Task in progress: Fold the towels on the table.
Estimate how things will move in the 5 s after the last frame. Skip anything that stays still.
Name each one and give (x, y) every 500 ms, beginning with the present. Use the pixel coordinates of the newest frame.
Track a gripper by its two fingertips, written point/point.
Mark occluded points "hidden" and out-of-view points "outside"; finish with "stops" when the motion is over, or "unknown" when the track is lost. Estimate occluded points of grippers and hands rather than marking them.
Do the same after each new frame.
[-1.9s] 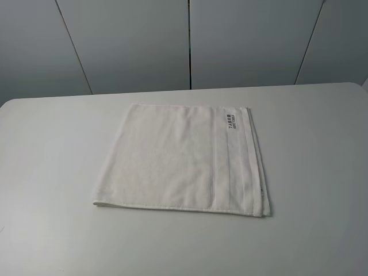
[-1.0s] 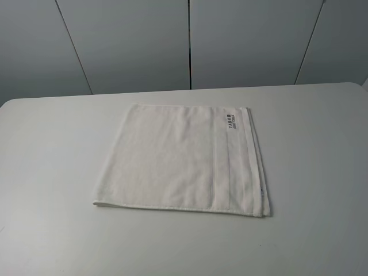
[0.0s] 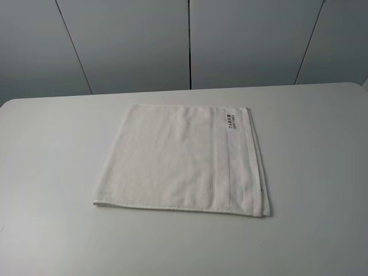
left gripper: outside outside outside outside (22, 137)/(22, 136) (39, 160)/(42, 153) (68, 197)/(76, 181) (87, 214)/(91, 192) (94, 220)/(98, 194) stops
right gripper: outside outside outside outside (295, 126)/(296, 128) (283, 140)/(285, 154) (262, 164)/(266, 196) (256, 168)/(259, 204) (256, 168)/(260, 204) (258, 179)/(264, 218) (261, 193)/(269, 234)

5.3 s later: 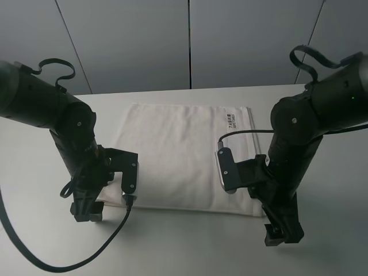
white towel: (185, 161) (184, 160) (183, 158) (183, 158) (183, 159) (184, 160) (184, 161) (185, 164) (187, 164) (188, 157) (191, 155)
left gripper: (96, 220)/(100, 194) (96, 219)/(100, 194) (97, 219)/(101, 194) (97, 219)/(101, 194) (98, 219)/(102, 194) (100, 209)/(102, 195) (103, 199)/(104, 194) (104, 194)/(105, 191) (104, 188)/(105, 185) (108, 174)/(109, 172) (113, 161)/(114, 158)
right gripper: (262, 200)/(272, 244) (259, 198)/(268, 237) (258, 195)/(265, 229) (255, 198)/(260, 222) (251, 202)/(255, 214) (249, 202)/(250, 205) (244, 202)/(245, 205) (248, 210)/(249, 213) (255, 209)/(256, 212) (258, 186)/(259, 189) (262, 172)/(263, 175)

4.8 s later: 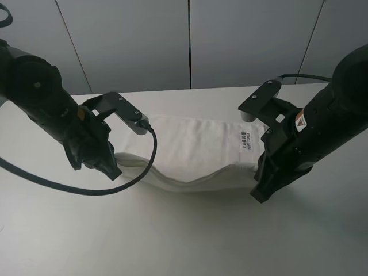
white towel: (190, 155) (193, 154) (197, 151) (200, 148) (196, 145) (195, 149) (195, 159) stops
left gripper: (115, 163)/(116, 160) (111, 158)/(112, 156) (105, 149)/(106, 147) (108, 131)/(109, 129) (110, 126)/(111, 123) (111, 124)/(114, 120) (100, 126)/(114, 118) (85, 112)/(112, 112) (89, 117)/(119, 121) (95, 129)/(123, 135) (101, 138)/(127, 143)
right gripper: (258, 175)/(259, 178) (268, 167)/(269, 170) (278, 150)/(279, 153) (270, 133)/(271, 136) (258, 124)/(259, 128) (251, 124)/(252, 131) (246, 122)/(253, 136) (252, 126)/(291, 130) (250, 145)/(298, 144) (242, 150)/(287, 151) (241, 153)/(284, 155)

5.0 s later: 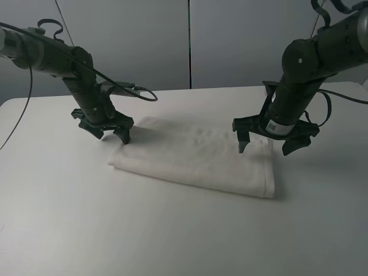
white towel: (195, 159) (195, 159) (195, 158) (193, 158) (191, 153) (182, 149) (170, 144) (159, 140) (156, 139) (157, 139) (159, 144)
left gripper: (101, 138)/(127, 143) (101, 137)/(127, 143) (102, 138)/(127, 143) (102, 138)/(128, 143) (102, 138)/(127, 143) (102, 138)/(127, 143) (102, 138)/(127, 143) (102, 137)/(127, 143) (97, 133)/(124, 139) (74, 129)/(100, 139) (60, 118)/(89, 128)
right gripper: (241, 152)/(285, 154) (240, 163)/(283, 168) (247, 164)/(269, 163) (246, 165)/(258, 162) (242, 149)/(253, 146) (219, 130)/(232, 129) (186, 113)/(199, 114) (157, 99)/(169, 102) (149, 102)/(163, 105) (149, 101)/(163, 105) (144, 94)/(169, 100)

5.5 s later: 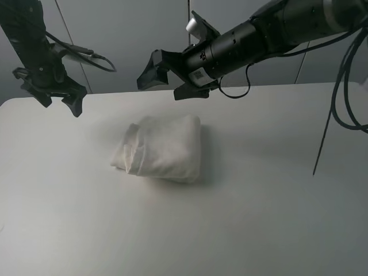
left gripper: (47, 106)/(77, 116) (2, 44)/(38, 57) outside outside outside outside outside outside outside outside outside
right gripper: (139, 86)/(175, 96) (218, 41)/(239, 34) (298, 42)/(302, 46) outside outside outside outside outside outside outside outside

